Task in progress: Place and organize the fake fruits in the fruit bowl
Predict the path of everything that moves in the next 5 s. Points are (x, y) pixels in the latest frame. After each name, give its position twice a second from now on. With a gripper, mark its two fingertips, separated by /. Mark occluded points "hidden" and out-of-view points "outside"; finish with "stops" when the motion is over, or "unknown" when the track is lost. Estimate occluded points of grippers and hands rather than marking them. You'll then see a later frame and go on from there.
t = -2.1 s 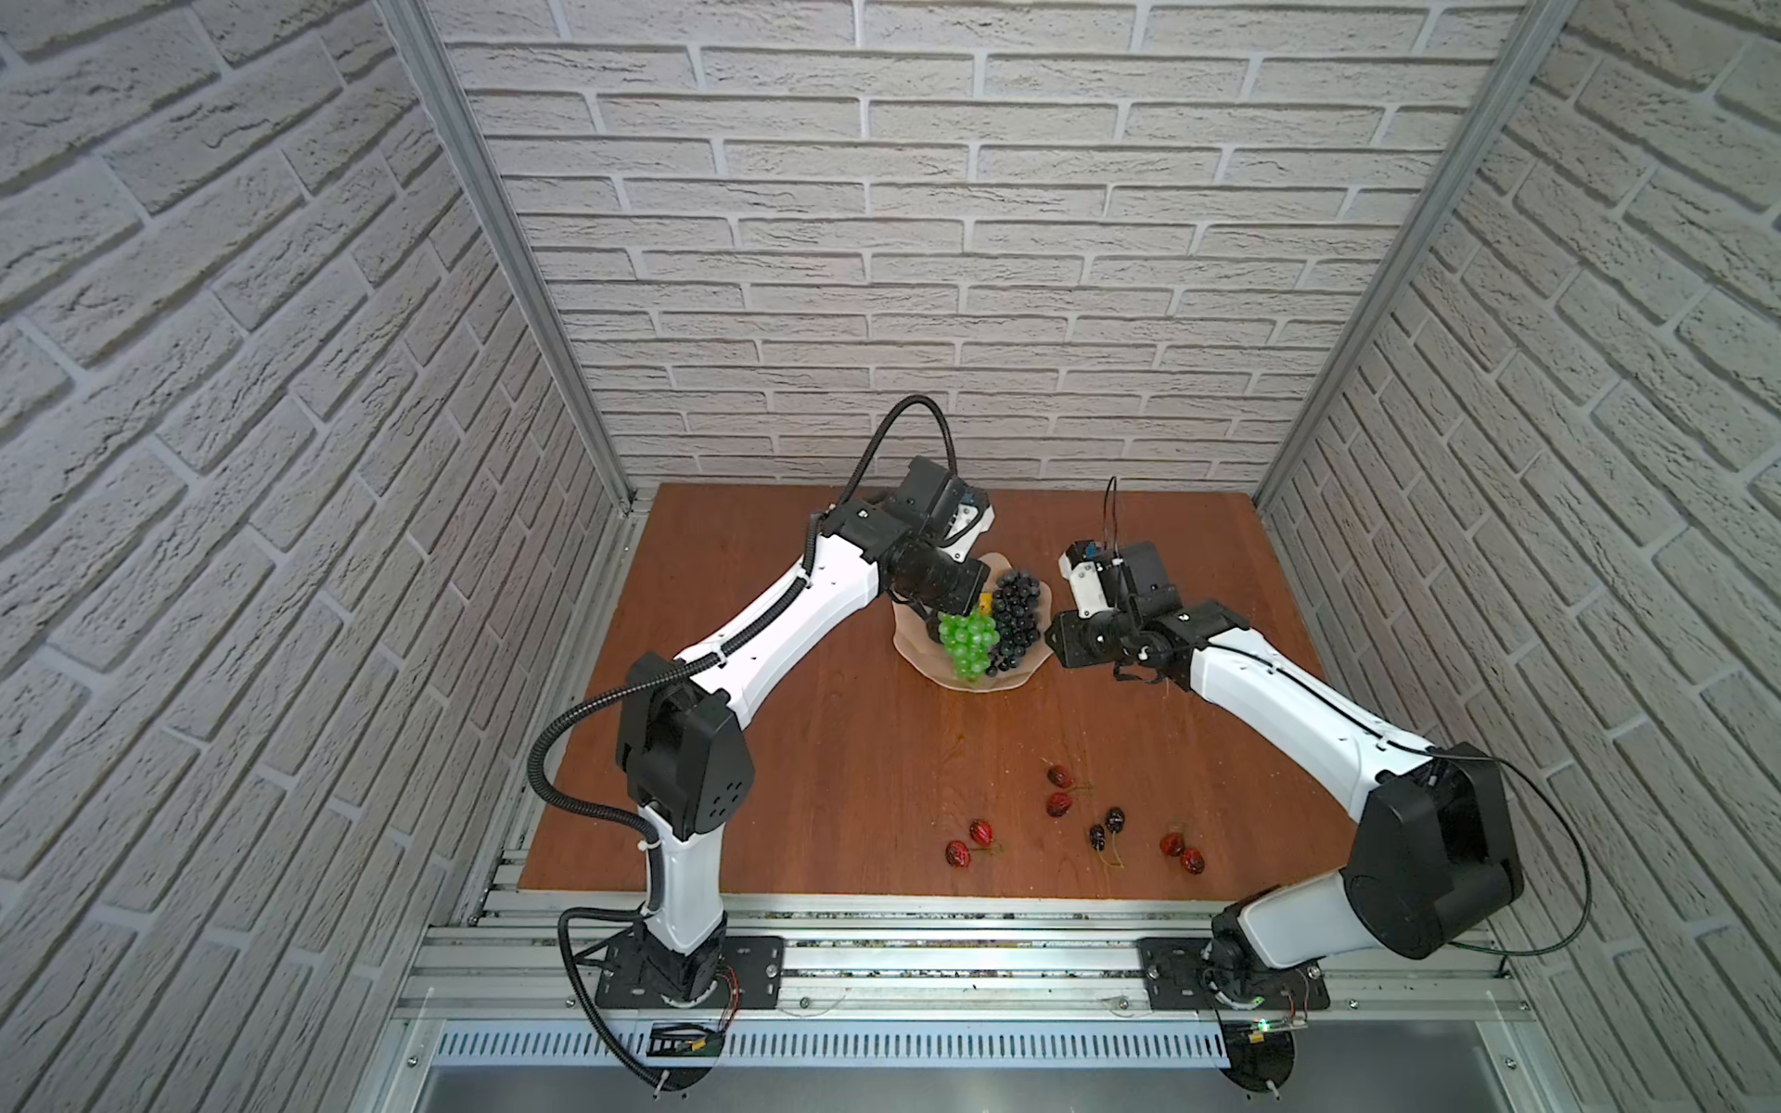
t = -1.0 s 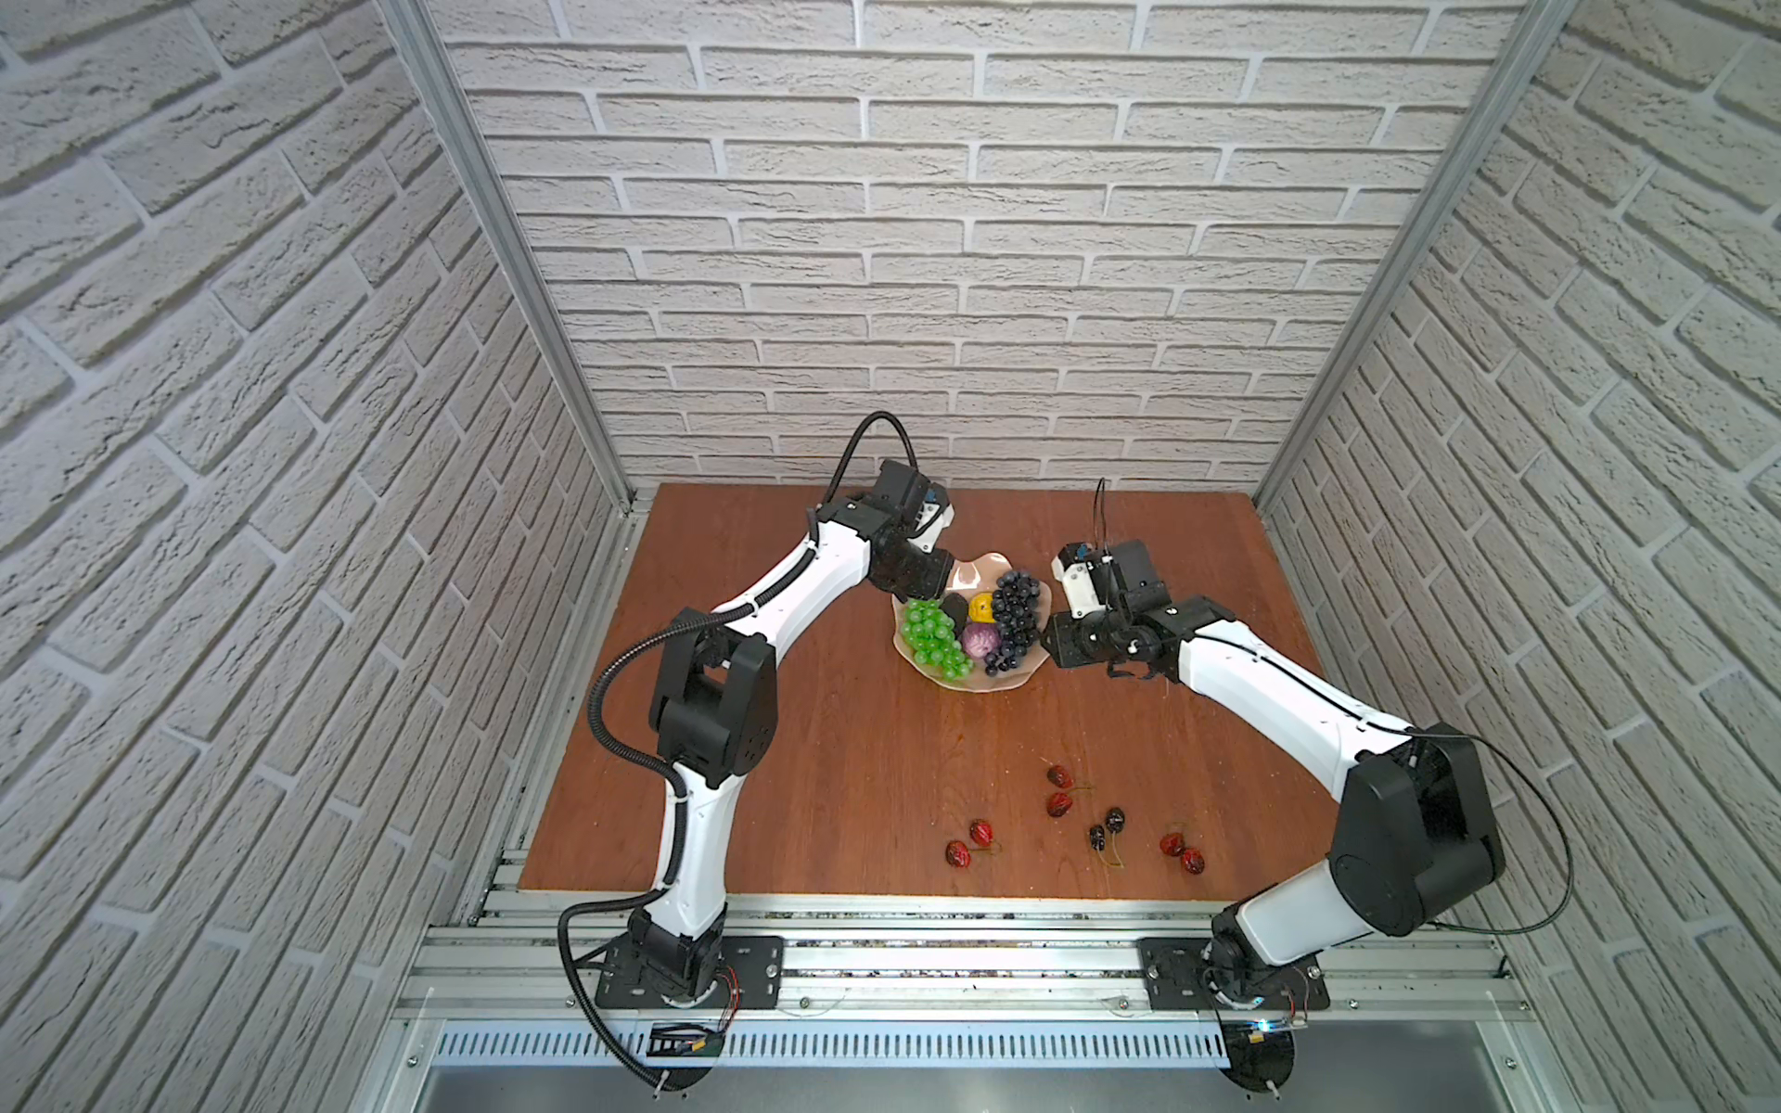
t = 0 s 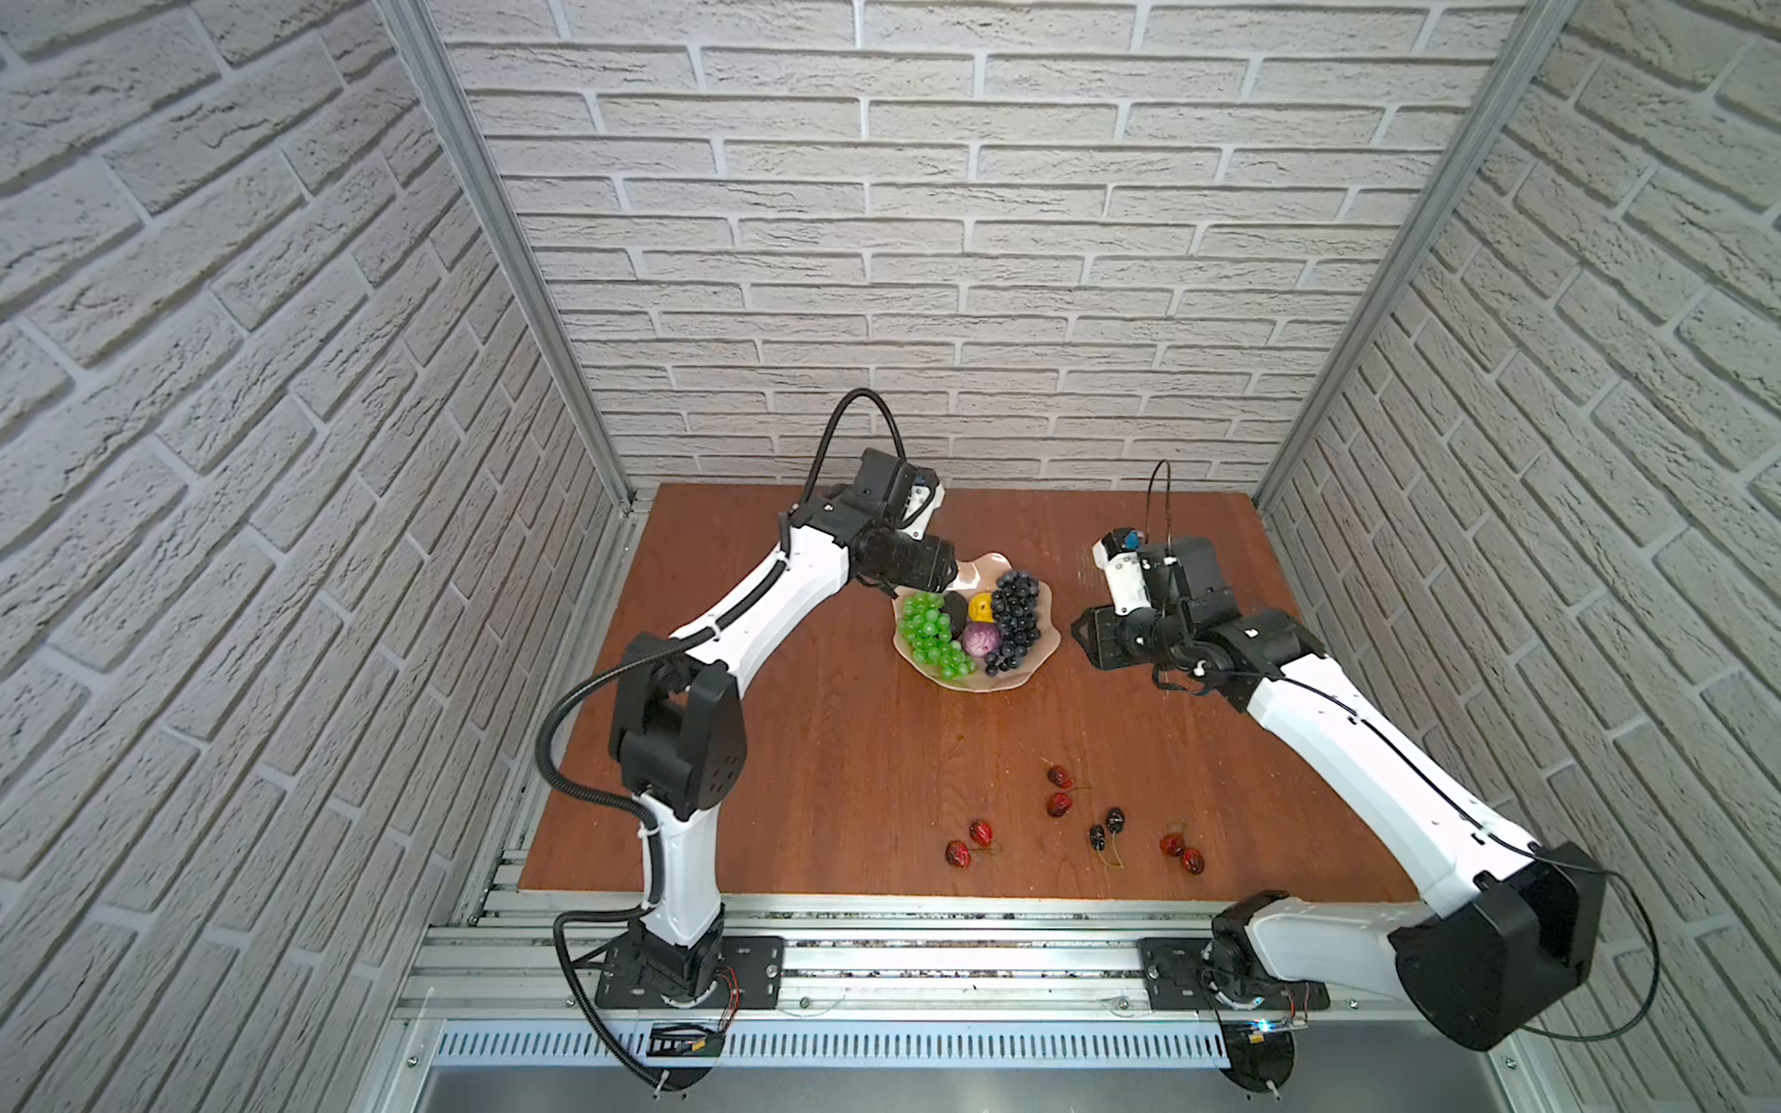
black cherry pair: (1105, 829) (1105, 829) (1105, 829) hidden (1105, 829) (1105, 829) (1092, 800) (1045, 729) (999, 657) (982, 660) (982, 662)
robot's left gripper: (918, 570)/(957, 574) (849, 652)/(895, 652) (844, 666)/(890, 665) (846, 663)/(891, 659) (843, 664)/(889, 659) (842, 665)/(887, 659) (843, 657)/(889, 651) (841, 654)/(887, 647) (832, 660)/(878, 652) stops
robot's right gripper: (1076, 630)/(1101, 626) (1093, 709)/(1124, 705) (1078, 813)/(1118, 807) (1101, 843)/(1145, 844) (1104, 864)/(1137, 871) (1100, 860)/(1122, 866) (1110, 861)/(1111, 861) (1099, 797)/(1099, 797) (1007, 663)/(1008, 663) (987, 672)/(987, 672) (981, 682)/(983, 682)

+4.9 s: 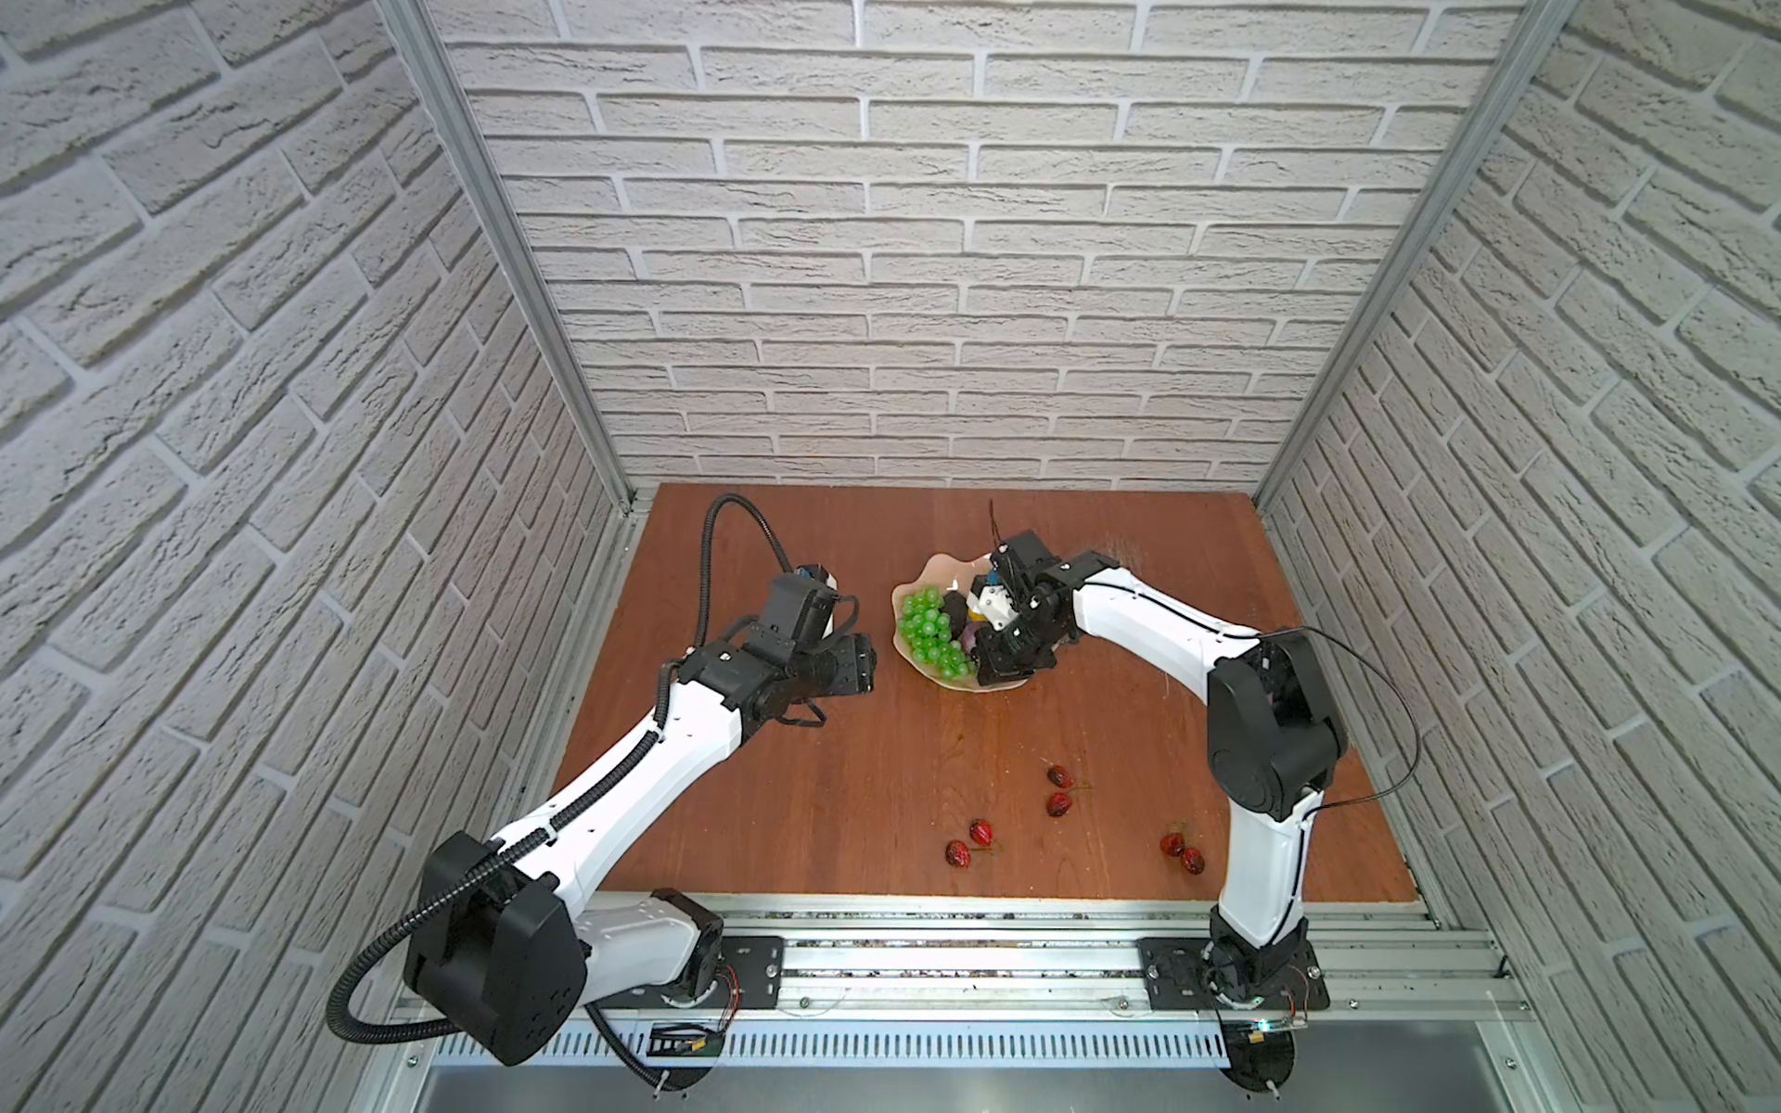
red cherry pair: (968, 843) (968, 843) (968, 843) (968, 843) (968, 843) (968, 843) hidden hidden (999, 648) stops
robot's left gripper: (824, 667)/(871, 658) (826, 671)/(874, 662) (880, 729)/(927, 728) (956, 810)/(990, 836) (986, 833)/(1010, 866) (987, 828)/(997, 844) (987, 828)/(988, 828) (967, 750)/(968, 751) (989, 641)/(989, 641) (1004, 626)/(1005, 626) (1000, 634)/(1003, 634)
robot's right gripper: (982, 681)/(983, 681) (979, 661)/(991, 660) (1032, 666)/(1049, 661) (1068, 696)/(1092, 692) stops

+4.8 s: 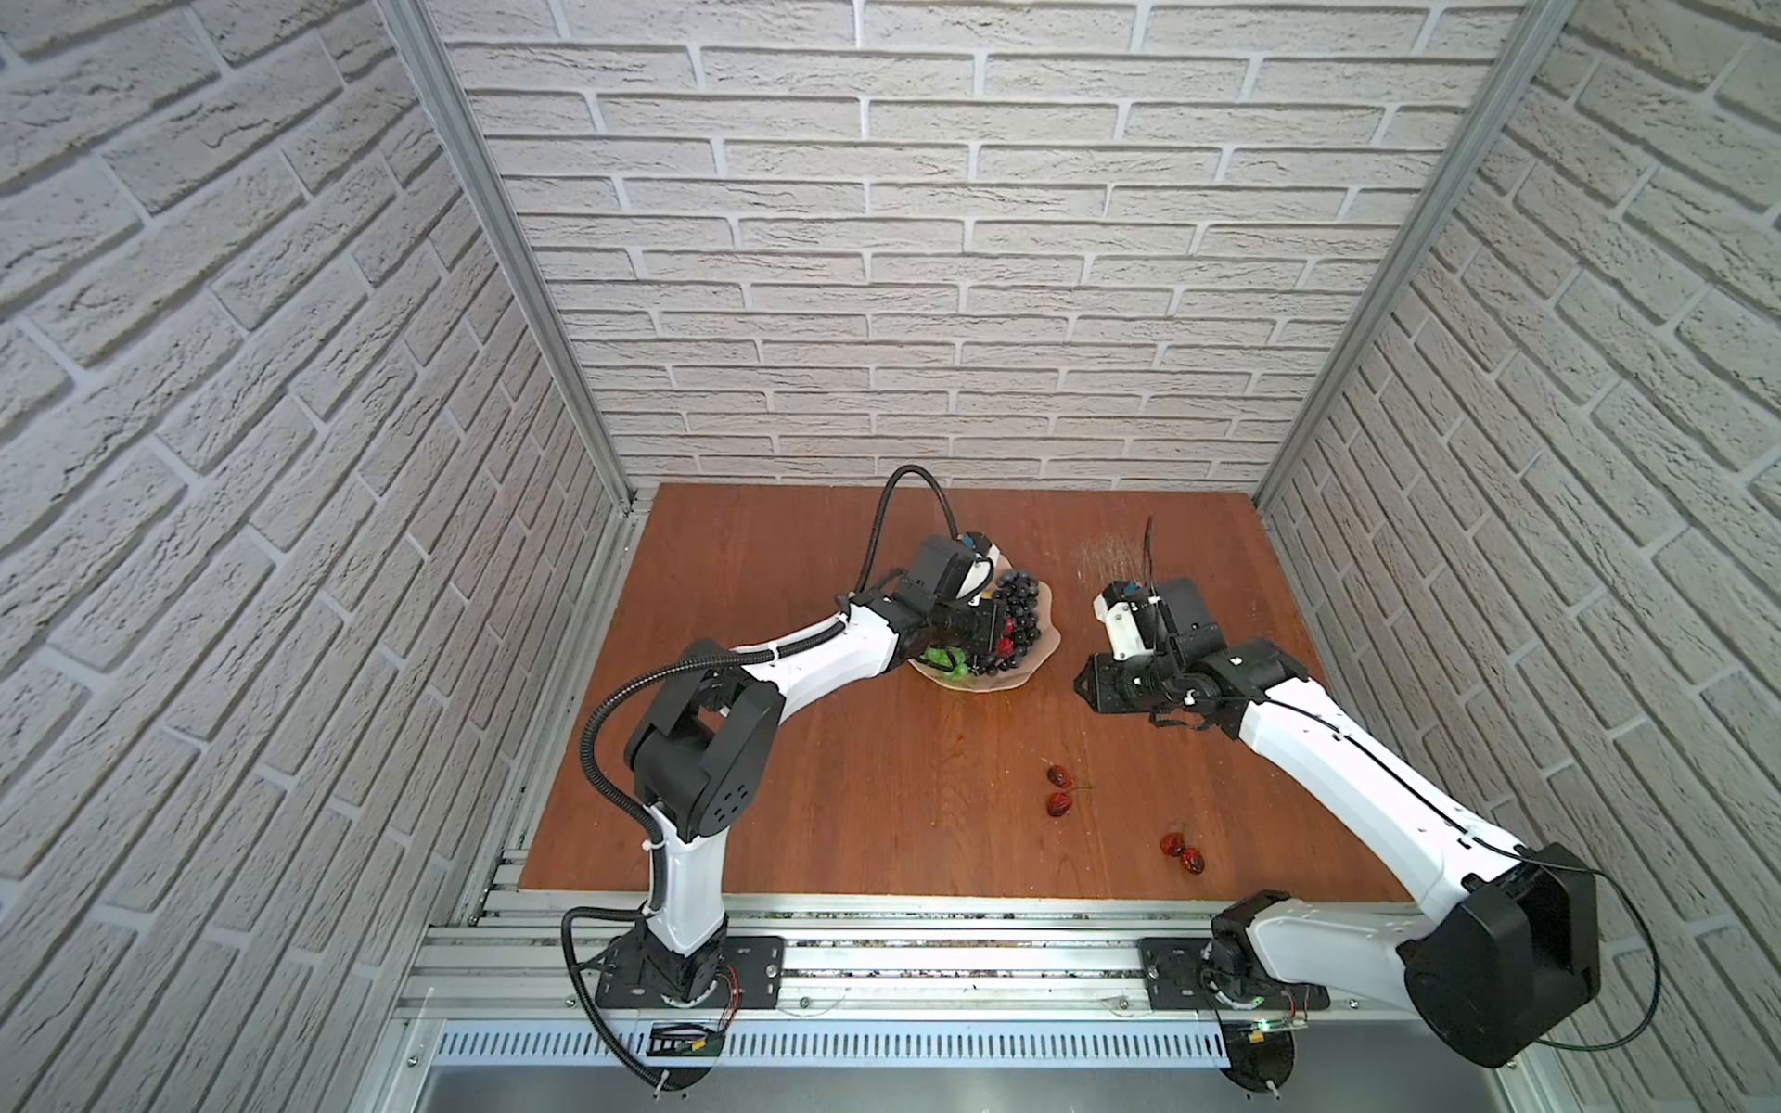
robot's left gripper: (1004, 627)/(1005, 627) (990, 638)/(1003, 639) (977, 620)/(1004, 625) (967, 644)/(999, 654) (940, 671)/(978, 685) (935, 671)/(974, 685) stops
robot's right gripper: (1076, 686)/(1093, 686) (1077, 686)/(1094, 686) (1089, 688)/(1107, 687) (1155, 748)/(1186, 757) (1185, 787)/(1216, 813) (1183, 815)/(1214, 847) (1172, 817)/(1192, 839) (1163, 814)/(1163, 814) (1167, 796)/(1167, 796) (1158, 775)/(1177, 787) (1147, 806)/(1182, 822)

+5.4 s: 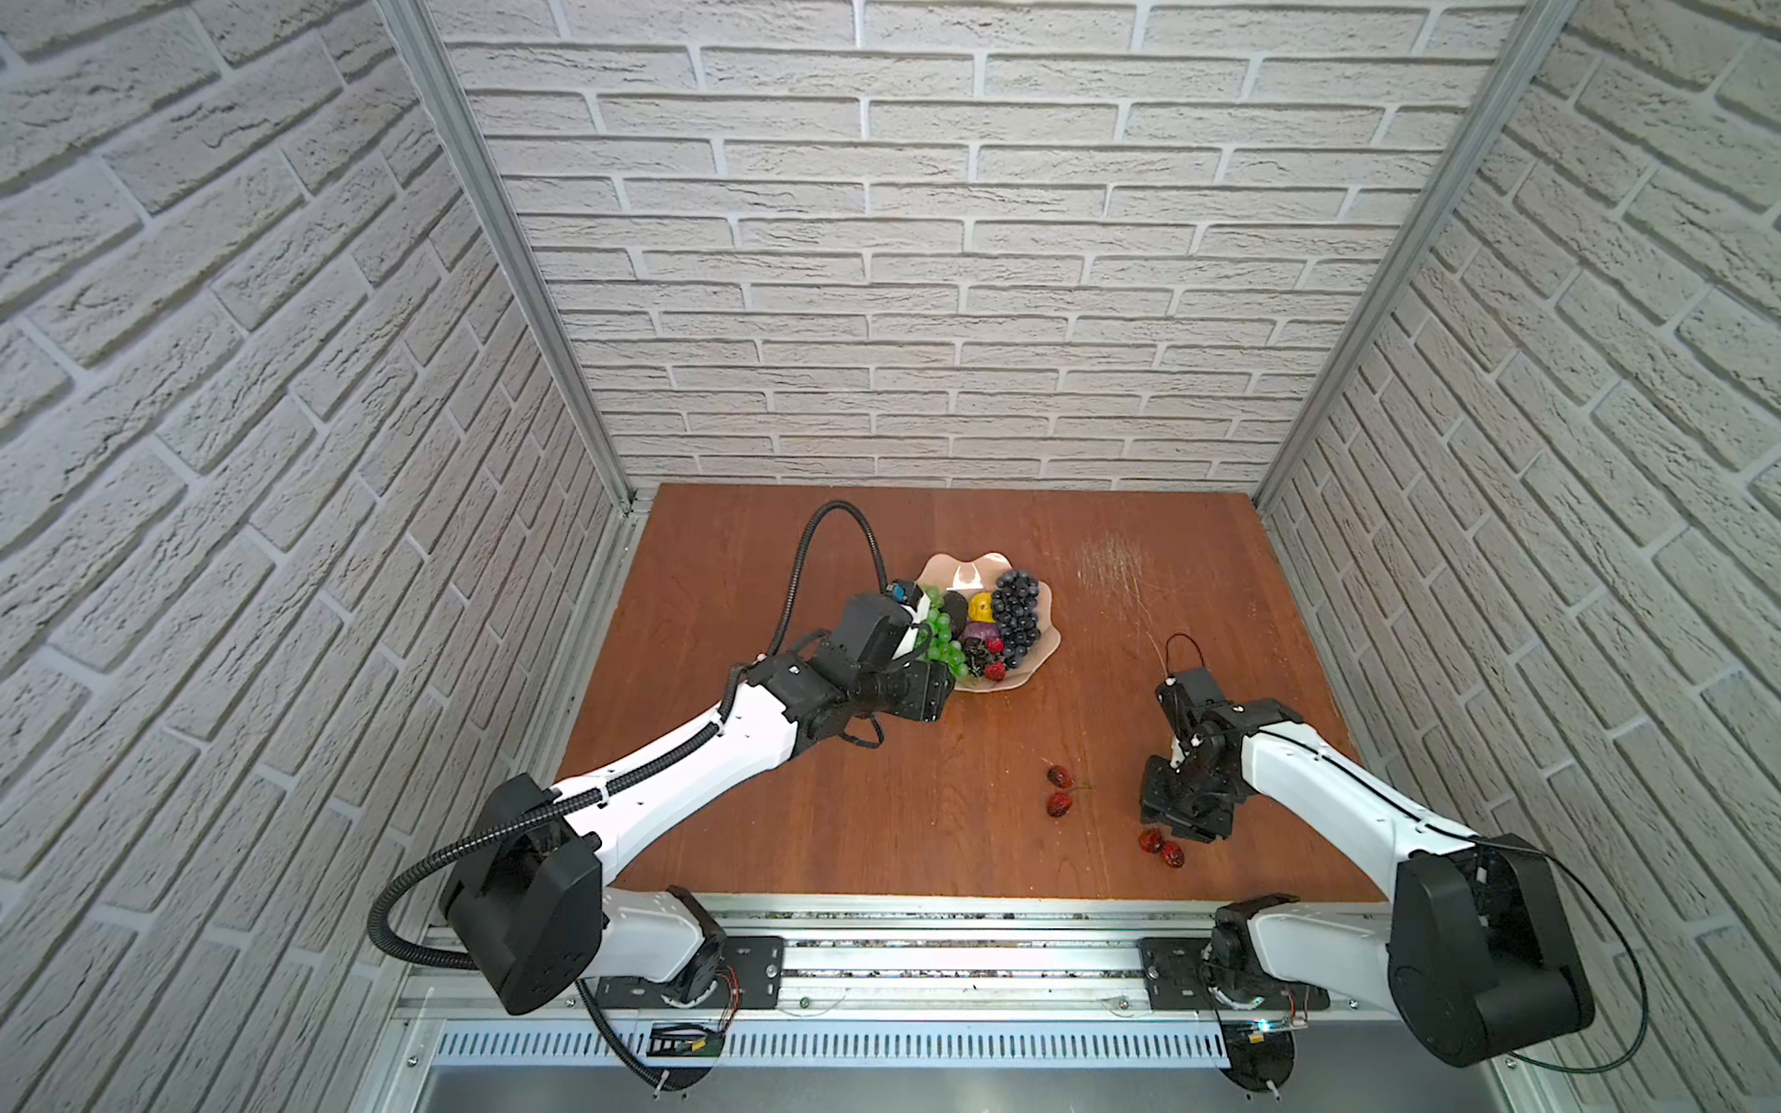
red cherry pair: (1160, 846) (1148, 818) (1136, 790) (1124, 762) (1042, 666) (1002, 649) stops
robot's left gripper: (907, 676)/(952, 683) (905, 676)/(950, 682) (903, 676)/(948, 681) (900, 671)/(945, 674) (876, 671)/(923, 670) (869, 670)/(917, 668) (869, 670)/(918, 667) (906, 705)/(953, 707) (1042, 760)/(1071, 783) (1087, 782)/(1109, 817) (1075, 779)/(1091, 812)
robot's right gripper: (1145, 820)/(1172, 832) (1140, 828)/(1161, 837) (1142, 824)/(1143, 824) (1126, 737)/(1126, 737) (1027, 639)/(1028, 639) (993, 625)/(993, 625) (993, 620)/(1006, 624) (1024, 613)/(1050, 616) (1107, 668)/(1135, 680) (1139, 640)/(1164, 655) (1141, 658)/(1164, 673)

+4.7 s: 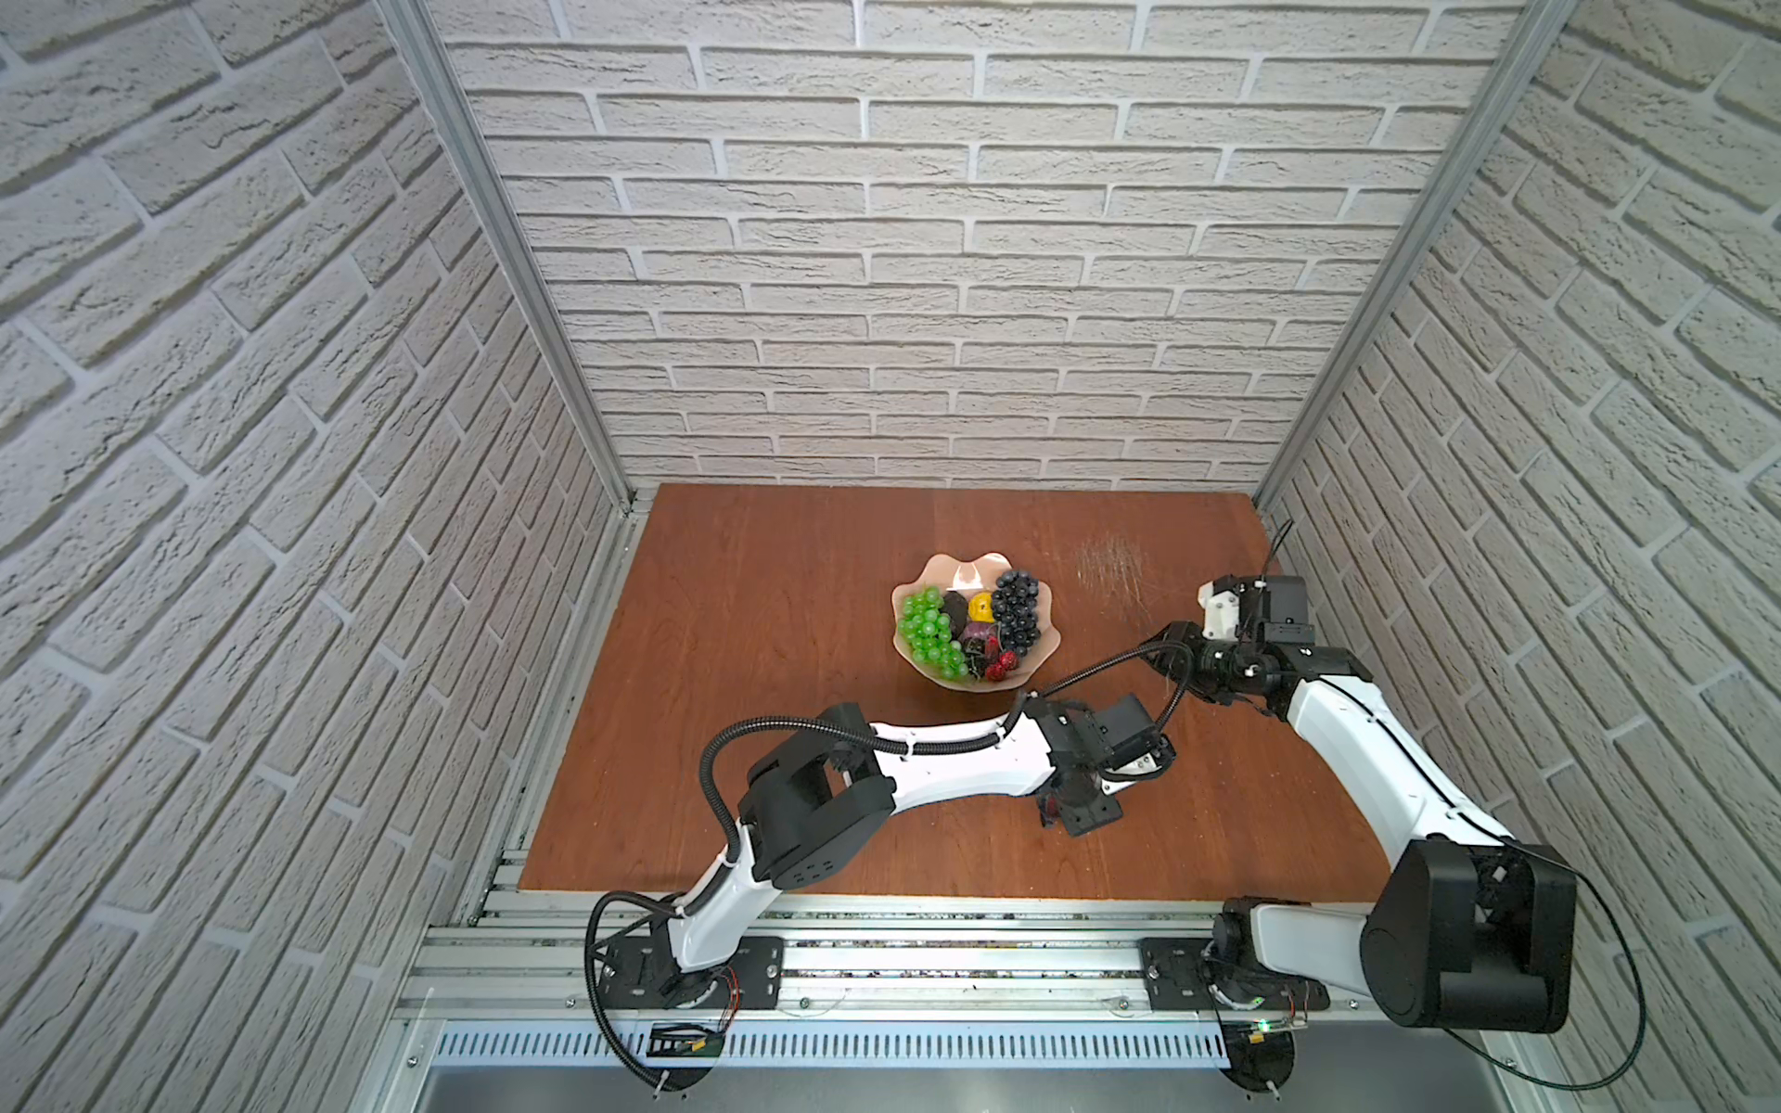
red cherry pair: hidden hidden hidden hidden hidden hidden hidden (996, 665) (995, 698) (996, 722) hidden
robot's left gripper: (1080, 782)/(1100, 818) (1072, 782)/(1087, 812) (1076, 789)/(1082, 802) (1071, 791)/(1071, 791) (1052, 717)/(1052, 717) (1010, 617)/(1010, 617) (1013, 625)/(1013, 625) (995, 646)/(996, 646) (981, 641)/(994, 644) (971, 655)/(1006, 662) (973, 738)/(1012, 747)
robot's right gripper: (1140, 650)/(1164, 666) (1141, 658)/(1164, 672) (1142, 662)/(1162, 675) (1143, 662)/(1161, 674) (1144, 659)/(1161, 671) (1128, 647)/(1145, 657) (1112, 651)/(1130, 659) (1101, 652)/(1119, 660) stops

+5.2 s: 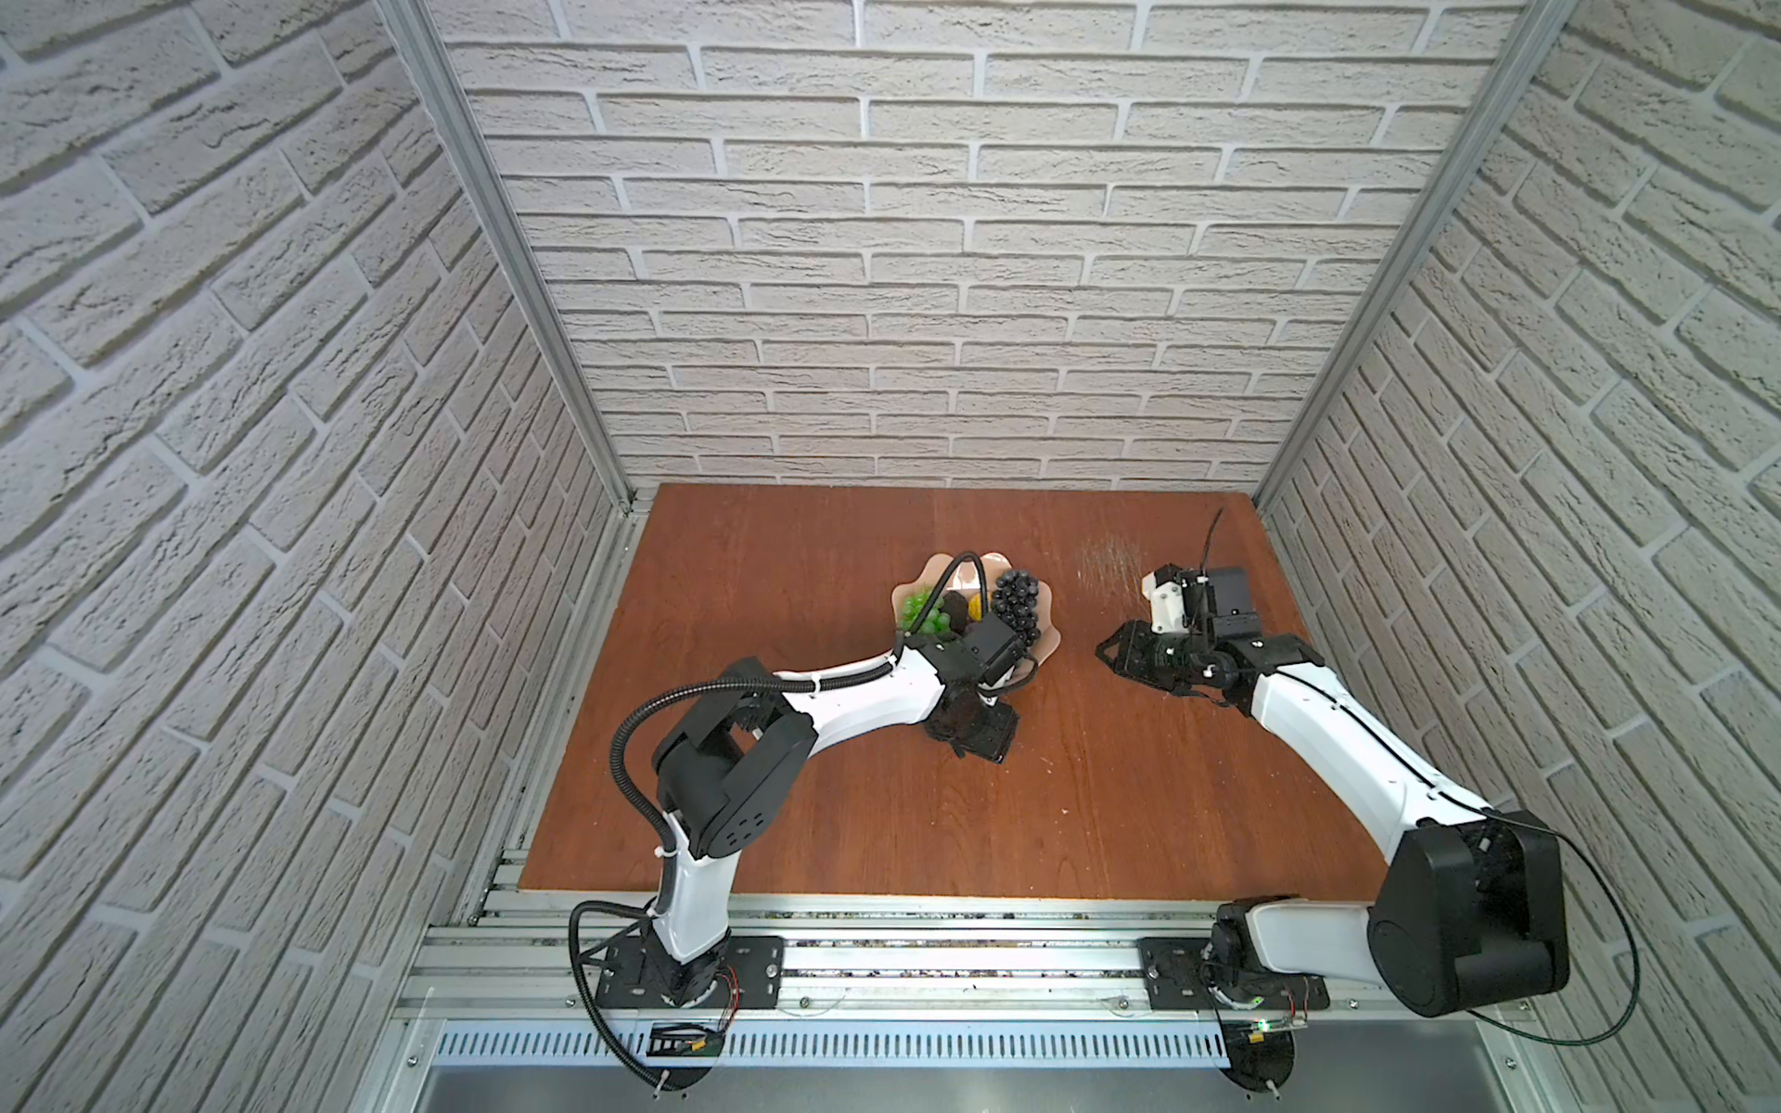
robot's left gripper: (969, 740)/(1008, 751) (972, 745)/(1001, 754) (983, 748)/(994, 751) (982, 755)/(982, 755) (990, 725)/(991, 725) (1000, 655)/(1000, 655) (990, 665)/(990, 665) (979, 662)/(994, 668) (950, 631)/(991, 646) (740, 631)/(810, 624) (667, 682)/(735, 673)
robot's right gripper: (1097, 651)/(1115, 658) (1097, 652)/(1115, 658) (1097, 651)/(1115, 658) (1097, 654)/(1114, 660) (1098, 653)/(1115, 660) (1097, 654)/(1115, 660) (1097, 653)/(1115, 660) (1097, 653)/(1115, 660) (1103, 640)/(1122, 646) (1112, 581)/(1182, 582) (1135, 653)/(1204, 650)

